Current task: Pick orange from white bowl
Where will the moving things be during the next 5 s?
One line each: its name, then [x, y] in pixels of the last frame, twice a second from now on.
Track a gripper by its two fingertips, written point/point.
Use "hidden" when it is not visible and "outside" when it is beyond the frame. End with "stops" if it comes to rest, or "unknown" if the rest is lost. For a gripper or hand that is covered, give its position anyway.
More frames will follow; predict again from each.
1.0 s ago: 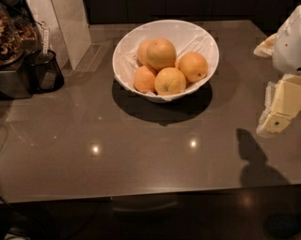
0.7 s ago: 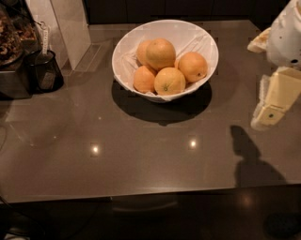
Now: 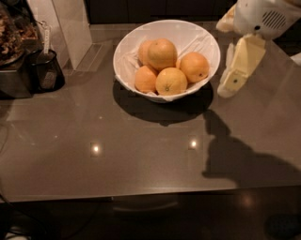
robot gripper: [222, 93]/[218, 28] [208, 83]/[206, 18] [193, 73]/[194, 8] [168, 66]/[172, 6] [157, 67]/[159, 8] [156, 67]/[164, 15] [156, 67]/[165, 17] [152, 71]/[162, 25] [149, 75]/[159, 34] [148, 71]/[158, 38] [149, 68]/[157, 41]

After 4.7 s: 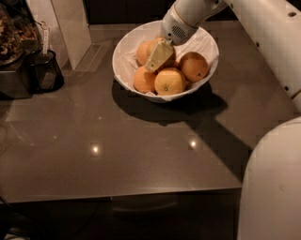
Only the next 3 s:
large orange: [161, 54] [161, 54] [160, 54] [160, 53] [159, 49] [162, 47] [171, 38]
robot gripper: [149, 69]/[157, 40] [149, 67]/[156, 42] [149, 66]/[156, 42] [149, 64]/[156, 40] [148, 61]/[156, 37] [150, 59]/[157, 33] [159, 52]/[164, 23]

